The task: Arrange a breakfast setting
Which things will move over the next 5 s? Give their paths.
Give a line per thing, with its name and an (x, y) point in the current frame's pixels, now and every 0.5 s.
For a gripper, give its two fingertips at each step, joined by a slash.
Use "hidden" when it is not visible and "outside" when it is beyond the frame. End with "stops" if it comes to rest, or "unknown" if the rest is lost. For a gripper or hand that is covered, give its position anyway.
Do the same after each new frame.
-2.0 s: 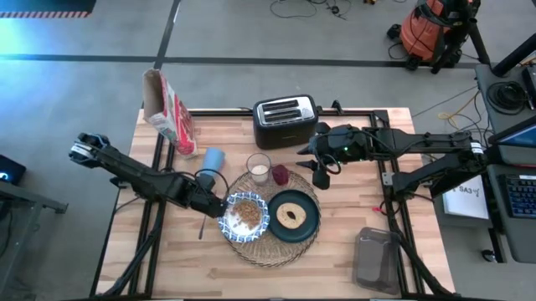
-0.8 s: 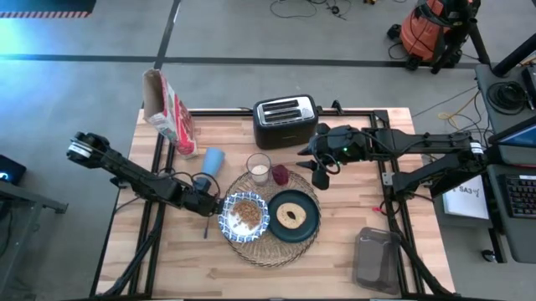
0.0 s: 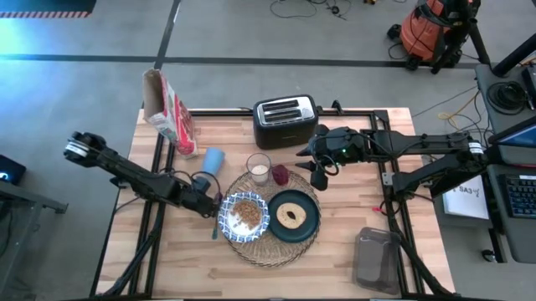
blue plastic cup: (213, 162) (213, 162) (213, 162) (213, 162) (213, 162) (213, 162) (213, 162) (213, 162) (212, 165) (202, 161) (206, 152)
robot's left gripper: (212, 205)/(215, 206) (208, 189)/(211, 191) (209, 177)/(212, 179) (215, 170)/(221, 176) (219, 154)/(223, 163) (219, 146)/(218, 156) (219, 142)/(218, 151) (216, 147)/(215, 155) (215, 153)/(215, 159) (213, 162)/(213, 162) (217, 157)/(217, 157)
robot's right gripper: (296, 162)/(297, 155) (297, 152)/(300, 144) (299, 141)/(303, 134) stops

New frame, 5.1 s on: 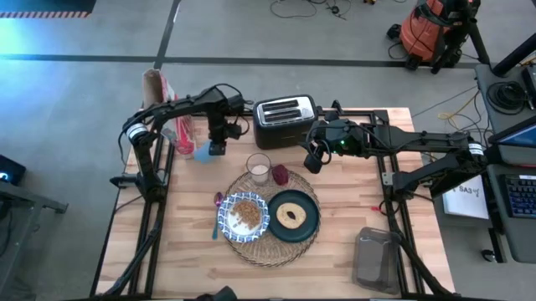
blue plastic cup: (207, 150) (225, 136) (230, 133) (234, 130) (238, 127) stops
robot's left gripper: (219, 154)/(219, 154) (237, 137)/(237, 137) (245, 125)/(245, 125) (245, 123)/(245, 123) (245, 127)/(245, 127) (243, 126)/(244, 128) (239, 121)/(242, 125) (231, 138)/(234, 143) (229, 147)/(232, 152) (227, 147)/(230, 152) (217, 152)/(220, 157)

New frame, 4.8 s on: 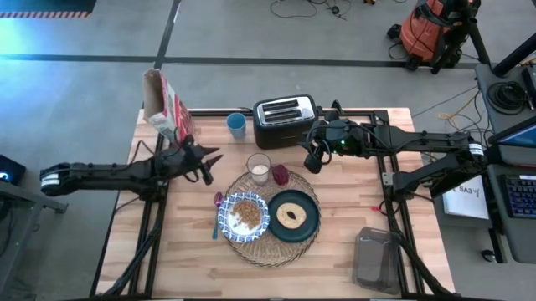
robot's left gripper: (221, 149)/(224, 154) (216, 159)/(218, 164) stops
robot's right gripper: (299, 141)/(302, 134) (299, 141)/(302, 134) (299, 141)/(302, 134) (299, 141)/(302, 134) (299, 141)/(302, 134) (315, 148)/(318, 142) (326, 148)/(329, 141) (337, 151)/(339, 145) (342, 153)/(345, 147) stops

